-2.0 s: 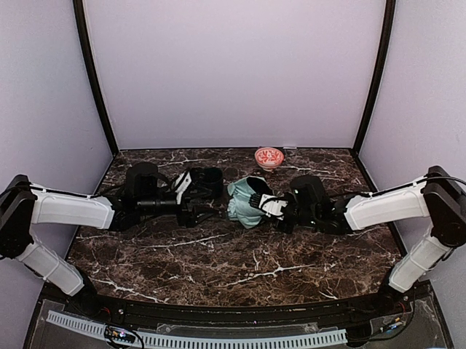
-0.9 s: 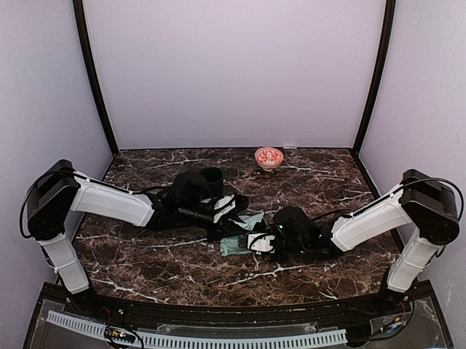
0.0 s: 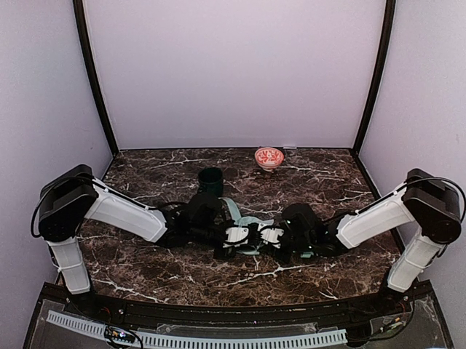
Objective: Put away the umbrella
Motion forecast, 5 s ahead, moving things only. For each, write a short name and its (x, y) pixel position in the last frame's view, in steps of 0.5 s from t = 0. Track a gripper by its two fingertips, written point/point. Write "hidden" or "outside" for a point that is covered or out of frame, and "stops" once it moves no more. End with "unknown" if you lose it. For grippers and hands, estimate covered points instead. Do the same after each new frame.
mint green folding umbrella: (261, 237) (262, 236) (263, 230) (264, 223) (262, 223) (261, 225) (262, 225) (267, 225) stops
robot's left gripper: (253, 250)/(253, 250) (254, 252)/(254, 252) (253, 249)/(252, 252) (245, 259)/(242, 271) (219, 183)/(224, 203) (247, 206)/(249, 227) (252, 216)/(252, 235) (252, 224)/(251, 233) stops
robot's right gripper: (260, 247)/(263, 240) (260, 247)/(262, 240) (261, 241)/(265, 235) (264, 229)/(267, 223) (264, 233)/(267, 226) (261, 236)/(265, 228) (263, 237)/(266, 230) (262, 241)/(269, 227) (264, 243)/(270, 220) (266, 206)/(274, 195) (259, 235)/(268, 219)

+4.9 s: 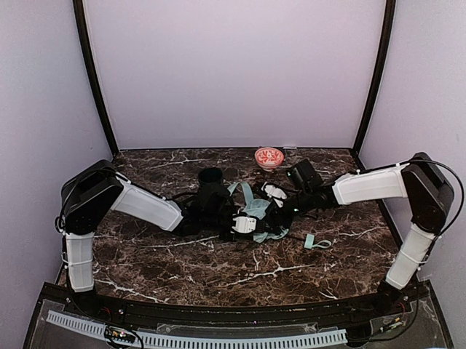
mint green folding umbrella: (269, 223) (269, 224) (269, 221) (269, 217) (269, 212) (268, 194) (267, 180) (270, 189) (256, 237) (251, 237) (251, 224)
robot's left gripper: (251, 224)/(250, 231) (251, 224)/(250, 232) (245, 220)/(243, 240) (216, 200)/(217, 223) (222, 199)/(223, 222) (234, 200)/(234, 225) (236, 205)/(238, 220) (238, 197)/(238, 197) (248, 175)/(248, 175) (244, 195)/(244, 195) (240, 219)/(240, 220)
robot's right gripper: (258, 228)/(267, 212) (266, 240)/(276, 223) (264, 234)/(268, 228) (278, 239)/(280, 232) (276, 218)/(277, 209) (276, 188)/(275, 179) (277, 186)/(276, 177) (281, 195)/(280, 185) (265, 258)/(263, 249) (257, 241)/(258, 236) (252, 228)/(254, 225)

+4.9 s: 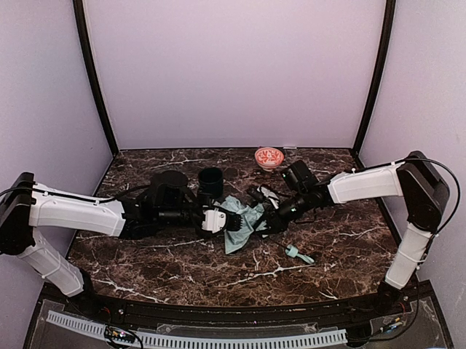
mint green folding umbrella: (251, 228) (253, 203) (259, 176) (262, 163) (260, 165) (258, 169) (262, 162) (267, 155) (273, 144) (271, 143) (265, 145)
robot's left gripper: (239, 216)/(239, 216) (244, 223)/(244, 223) (247, 207)/(247, 209) (243, 204)/(242, 217) (223, 180)/(231, 202) (209, 168)/(216, 180) (211, 182)/(216, 201) (228, 189)/(233, 210) (215, 169)/(225, 175) (228, 165)/(235, 152) (236, 174)/(236, 154)
robot's right gripper: (253, 231)/(256, 227) (257, 207)/(261, 202) (260, 185)/(265, 177) (266, 172)/(270, 164) (268, 170)/(272, 162) (264, 177)/(267, 168) (273, 168)/(272, 161) (277, 164)/(277, 157) (283, 147)/(286, 140) (279, 142)/(283, 134) (270, 148)/(274, 140)

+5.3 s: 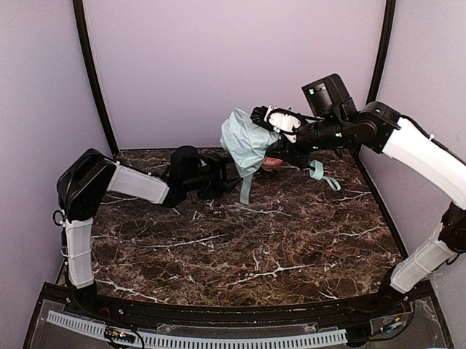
mint green folding umbrella: (261, 146) (260, 147) (258, 152) (256, 182) (257, 213) (258, 179) (260, 153) (266, 147) (269, 144) (260, 156) (267, 147)
robot's left gripper: (242, 179)/(241, 159) (245, 182)/(245, 161) (247, 176)/(247, 172) (249, 140)/(249, 139) (258, 142)/(258, 143) (255, 171)/(255, 171) (271, 186)/(271, 186) (257, 184)/(257, 185) (268, 188)/(268, 189) (268, 192)/(268, 192) (263, 199)/(262, 199)
robot's right gripper: (267, 153)/(270, 144) (266, 153)/(269, 145) (263, 159)/(266, 150) (265, 183)/(266, 174) (262, 225)/(263, 217) (262, 186)/(264, 180) (265, 160)/(268, 153) (280, 152)/(282, 143) (285, 144)/(286, 134) (271, 158)/(272, 146) (281, 148)/(281, 137)

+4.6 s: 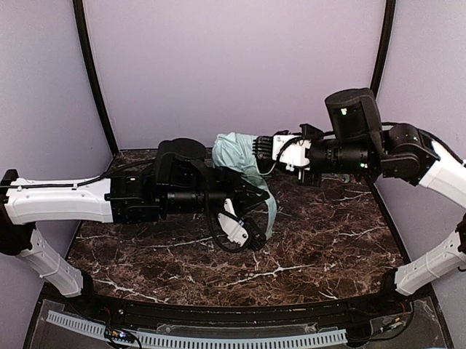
mint green folding umbrella: (258, 160) (268, 146) (271, 123) (271, 121) (271, 120) (272, 119) (279, 114) (284, 115) (272, 156) (261, 196) (253, 222)
robot's left gripper: (267, 194)/(267, 195) (262, 195)/(262, 196) (263, 184)/(254, 199) (244, 184)/(244, 207) (230, 160)/(235, 179) (250, 168)/(249, 172) (275, 187)/(275, 187) (264, 182)/(264, 183) (254, 174)/(254, 174) (262, 163)/(262, 163) (251, 197)/(251, 198)
robot's right gripper: (269, 163)/(270, 150) (280, 145)/(281, 135) (281, 129)/(282, 119) (281, 132)/(281, 123) (281, 133)/(281, 124) (281, 134)/(281, 125) (291, 105)/(295, 95) (293, 116)/(296, 109) (292, 143)/(292, 135) (271, 206)/(270, 195) (262, 236)/(261, 227)

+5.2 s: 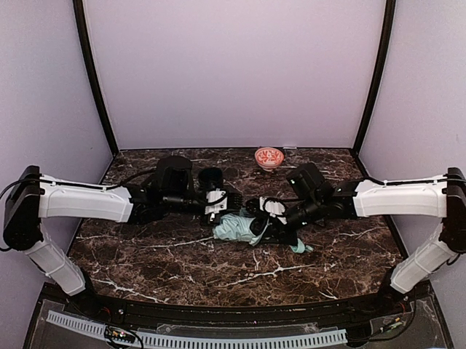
mint green folding umbrella: (250, 231) (253, 241) (257, 244) (261, 246) (265, 250) (266, 254) (267, 256) stops
robot's left gripper: (245, 208)/(245, 209) (247, 237)/(247, 237) (252, 238)/(252, 238) (257, 248)/(257, 248) (256, 245)/(256, 245) (257, 250)/(257, 251) (259, 253)/(259, 253) (258, 254)/(257, 255) (258, 254)/(258, 254) (257, 252)/(257, 252) (256, 250)/(256, 251)
robot's right gripper: (258, 240)/(258, 232) (262, 254)/(263, 248) (263, 253)/(268, 244) (268, 257)/(278, 246) (267, 258)/(283, 239) (273, 251)/(290, 230) (262, 214)/(277, 193) (270, 268)/(272, 238) (265, 271)/(262, 241) (259, 269)/(259, 255) (263, 266)/(264, 251)

